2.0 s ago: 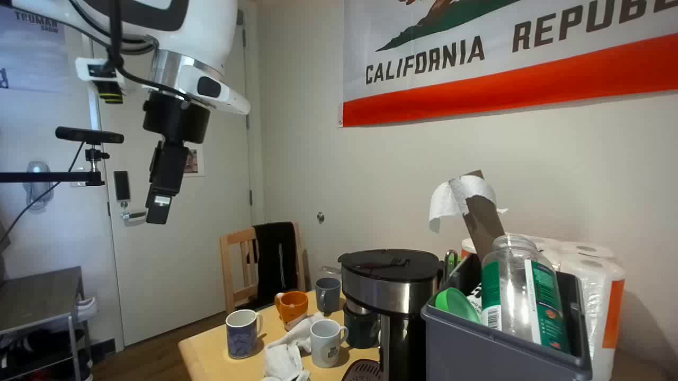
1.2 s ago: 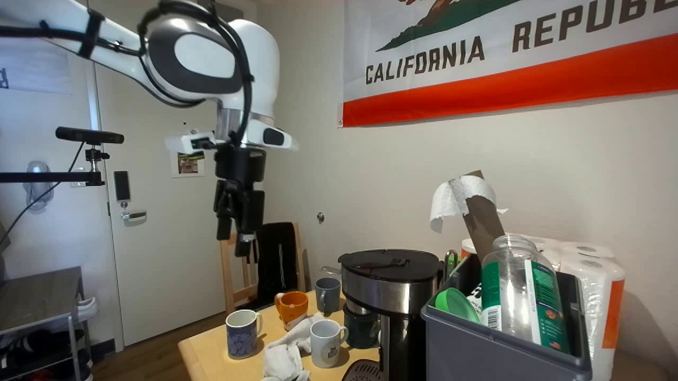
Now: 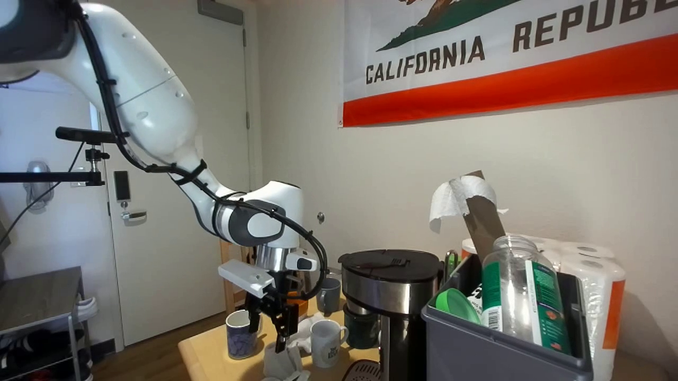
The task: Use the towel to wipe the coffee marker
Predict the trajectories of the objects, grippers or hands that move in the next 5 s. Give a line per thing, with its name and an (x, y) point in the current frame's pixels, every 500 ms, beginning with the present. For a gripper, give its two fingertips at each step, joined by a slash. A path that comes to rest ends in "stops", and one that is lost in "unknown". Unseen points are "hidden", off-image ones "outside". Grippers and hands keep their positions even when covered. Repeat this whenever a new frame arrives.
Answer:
white striped towel: (288, 357) (288, 357) (289, 357) (289, 358) (288, 360) (281, 366) (275, 371) (273, 376) (284, 379) (306, 379) (328, 374)
gripper: (281, 348)/(256, 331) (280, 364)/(257, 349) (287, 366)/(265, 353) (288, 370)/(267, 357) (291, 377)/(277, 368) (285, 380)/(280, 377) outside outside outside outside (326, 376)/(326, 378)

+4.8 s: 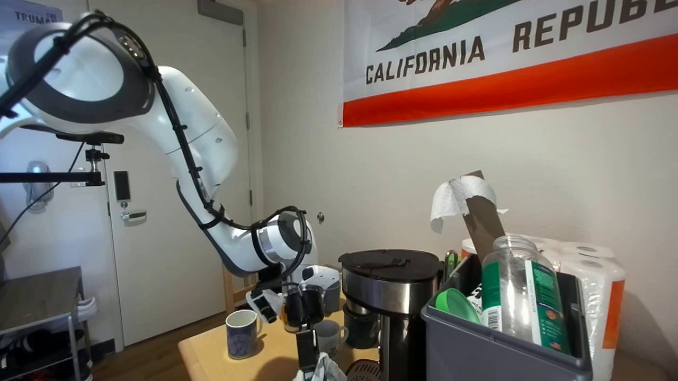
white striped towel: (321, 378) (338, 367) (352, 362) (355, 367) stops
gripper: outside (342, 349)/(343, 354) (356, 347)/(355, 353) (359, 357)/(357, 362) (367, 343)/(365, 348) (369, 335)/(367, 340) (375, 338)/(371, 343) (375, 338)/(372, 343) (373, 342)/(369, 347) (372, 343)/(367, 348) (376, 338)/(372, 343)

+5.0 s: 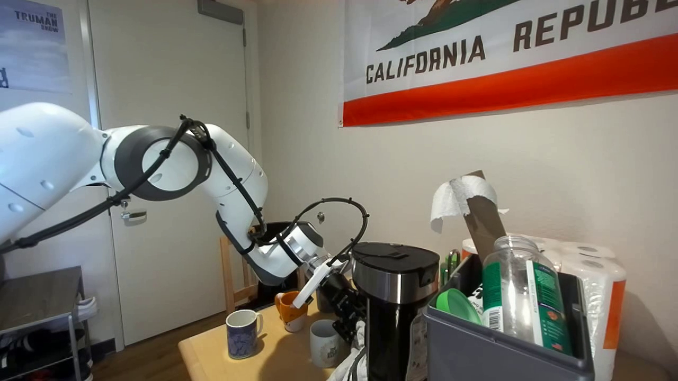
white striped towel: (355, 366) (355, 367) (354, 367) (353, 367) (351, 367) (338, 362) (322, 357) (308, 357) (300, 354) (285, 350) (275, 356)
gripper: (376, 338)/(372, 343) (374, 343)/(369, 348) (372, 343)/(367, 348) (375, 338)/(370, 343) (366, 346)/(361, 350) (344, 352)/(338, 355) (309, 349)/(302, 349) (284, 343)/(277, 341) (286, 336)/(279, 334) (275, 327)/(268, 324) (279, 322)/(255, 315)

